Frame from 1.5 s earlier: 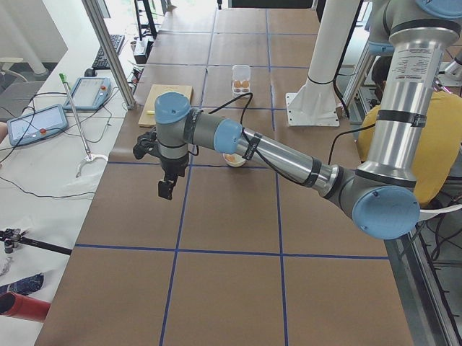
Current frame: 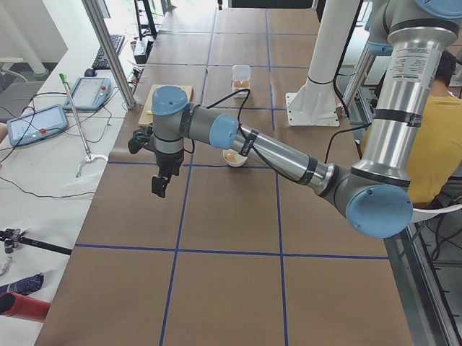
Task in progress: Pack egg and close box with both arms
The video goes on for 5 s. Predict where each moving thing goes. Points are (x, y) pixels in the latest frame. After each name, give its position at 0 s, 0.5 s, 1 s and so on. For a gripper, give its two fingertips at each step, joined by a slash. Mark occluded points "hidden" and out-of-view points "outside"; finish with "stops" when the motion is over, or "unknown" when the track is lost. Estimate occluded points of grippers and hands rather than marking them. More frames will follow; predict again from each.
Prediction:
robot's left gripper: (162, 196)/(175, 176) (161, 194)/(175, 175) (176, 176)/(190, 158) (208, 152)/(215, 137) (218, 152)/(226, 140) (224, 150)/(234, 144) (230, 151)/(240, 147) (229, 154)/(239, 150) (229, 156)/(239, 152) stops

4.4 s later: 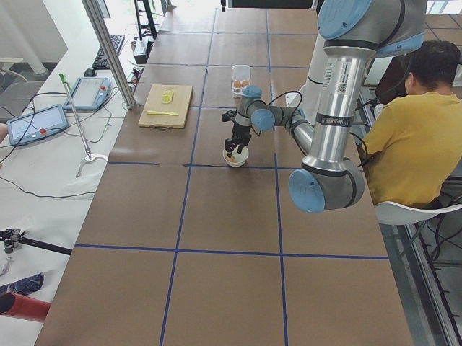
brown egg: (230, 157) (232, 157) (233, 158) (234, 157) (232, 151) (228, 142) (226, 132) (228, 113) (232, 101) (235, 95) (237, 88)
robot's left gripper: (229, 157)/(238, 154) (229, 158)/(238, 155) (229, 159)/(238, 155) (229, 159)/(237, 156) (229, 157)/(235, 155) (223, 151)/(229, 149) (222, 133)/(228, 130) (225, 114)/(230, 110) (230, 102)/(234, 97) (233, 93)/(238, 88) (234, 90)/(239, 84)

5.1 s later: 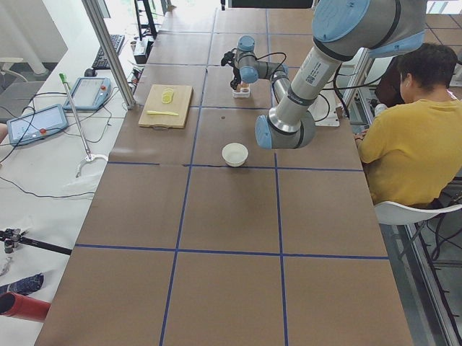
robot's left gripper: (235, 90)/(239, 84) (236, 89)/(240, 84) (239, 87)/(243, 82) (239, 87)/(244, 80) (236, 87)/(244, 76) (220, 93)/(230, 83) (197, 115)/(209, 106) (187, 128)/(201, 118) (187, 129)/(201, 119) (184, 129)/(198, 119) (178, 141)/(194, 131)
robot's right gripper: (224, 11)/(225, 6) (224, 11)/(225, 6) (224, 11)/(225, 6) (224, 11)/(224, 6) (224, 11)/(224, 6) (225, 14)/(225, 9) (231, 30)/(230, 25) (239, 61)/(239, 54) (243, 78)/(244, 71) (241, 80)/(243, 73) (230, 60)/(233, 54)

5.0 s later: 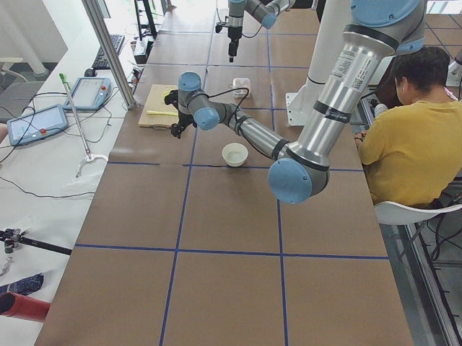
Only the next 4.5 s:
robot's left gripper: (179, 139)/(194, 129) (174, 178)/(190, 163) (165, 203)/(182, 185) (163, 208)/(180, 189) (162, 202)/(179, 184) (164, 203)/(180, 185) (167, 210)/(183, 191) (168, 213)/(183, 194) (168, 212)/(182, 192) (167, 207)/(181, 187)
robot's right gripper: (231, 62)/(234, 56) (217, 30)/(218, 25) (216, 8)/(216, 2) (214, 5)/outside (214, 4)/outside (215, 8)/(213, 3) (216, 8)/(214, 3) stops

